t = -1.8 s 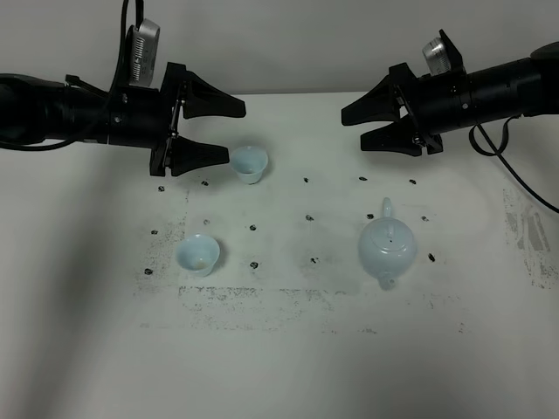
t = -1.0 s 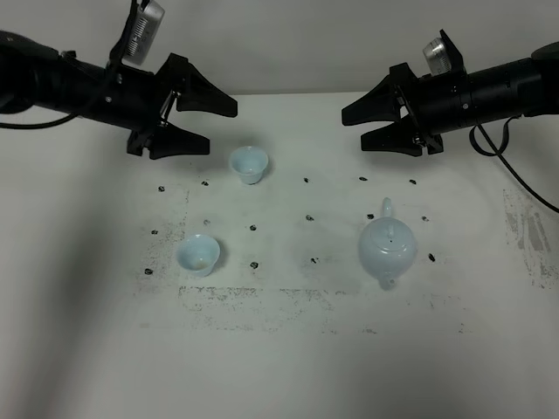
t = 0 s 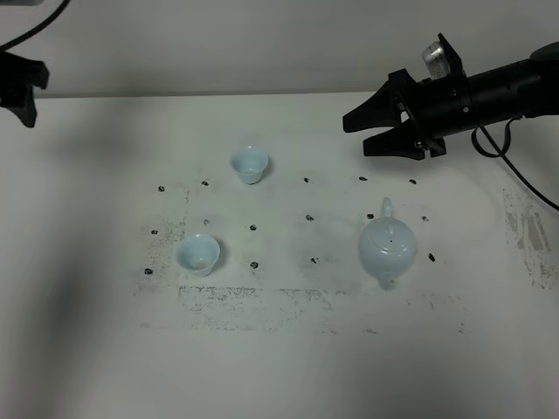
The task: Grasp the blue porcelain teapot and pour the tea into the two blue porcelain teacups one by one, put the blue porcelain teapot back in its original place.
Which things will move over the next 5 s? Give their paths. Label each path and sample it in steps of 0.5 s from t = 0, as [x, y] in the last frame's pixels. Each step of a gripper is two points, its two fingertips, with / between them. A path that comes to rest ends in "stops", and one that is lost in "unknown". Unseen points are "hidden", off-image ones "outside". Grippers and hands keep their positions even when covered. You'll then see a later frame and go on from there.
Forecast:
right gripper: [344, 124]/[364, 148] [345, 125]/[365, 148] [345, 125]/[364, 148] [345, 126]/[364, 148] [355, 104]/[377, 121] [378, 151]/[417, 148] [399, 185]/[443, 181] [350, 193]/[390, 188] [303, 192]/[339, 185] [314, 205]/[350, 197] [342, 212]/[377, 205]

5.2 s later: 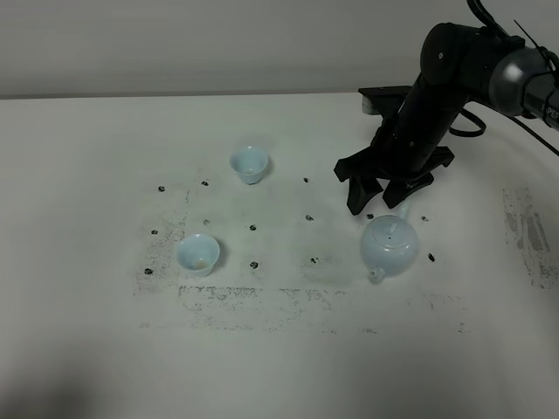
right gripper: [354, 211]/[390, 205] [372, 208]/[408, 201] [386, 206]/[422, 198] [402, 206]/[437, 193] [419, 205]/[453, 190] [429, 210]/[463, 197] [442, 186]/[480, 174] [444, 165]/[480, 155] [428, 184]/[453, 177] [414, 203]/[432, 197] [421, 218]/[447, 205]

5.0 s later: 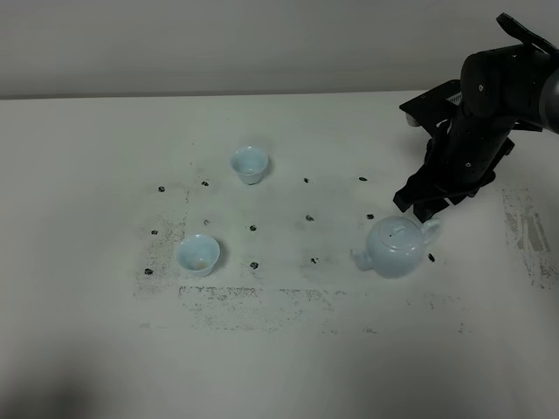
pale blue porcelain teapot: [396, 247] [398, 249] [397, 250] [398, 251] [397, 255] [391, 258] [389, 258] stops
right gripper: [422, 219]/[448, 205] [428, 227]/[461, 212] [436, 222]/[470, 208] [449, 231]/[485, 219] [442, 252]/[477, 244] [434, 255]/[469, 250] [451, 249]/[485, 243] [467, 243]/[501, 236] [456, 257]/[490, 251] [444, 272]/[477, 267] [431, 285]/[464, 283]

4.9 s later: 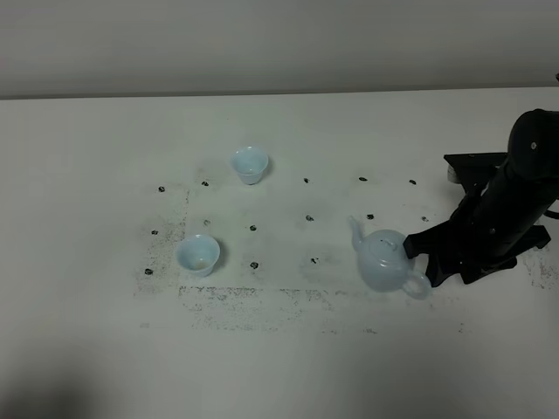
right gripper: [433, 285]/[467, 281] [421, 282]/[454, 281] [409, 278]/[442, 278] [424, 282]/[457, 276] [401, 285]/[432, 274] [390, 290]/[421, 281] [383, 292]/[413, 284] [381, 297]/[412, 288] [381, 299]/[411, 290] [382, 298]/[411, 290] [388, 296]/[411, 289]

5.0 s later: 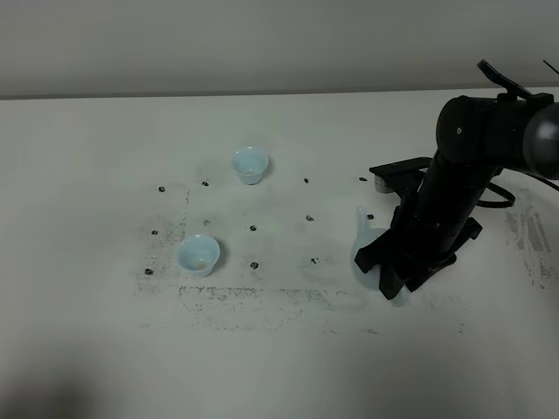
pale blue porcelain teapot: [381, 258] [377, 255] [385, 249] [384, 230] [366, 188] [305, 156] [289, 141] [298, 141] [302, 140] [311, 137] [306, 136]
right gripper: [388, 297]/[411, 289] [395, 293]/[409, 287] [406, 274]/[417, 268] [404, 255]/[414, 250] [387, 213]/[396, 209] [316, 179]/[328, 175] [307, 170]/[316, 165] [326, 173]/[331, 166] [336, 175]/[340, 168] [349, 171]/[351, 165] [345, 173]/[347, 166]

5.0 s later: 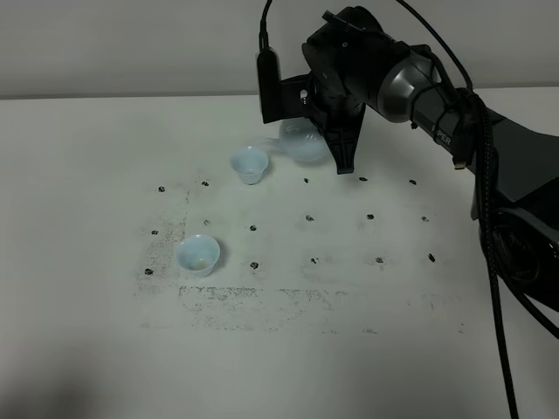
pale blue porcelain teapot: [306, 136] [295, 134] [300, 134] [294, 133] stops

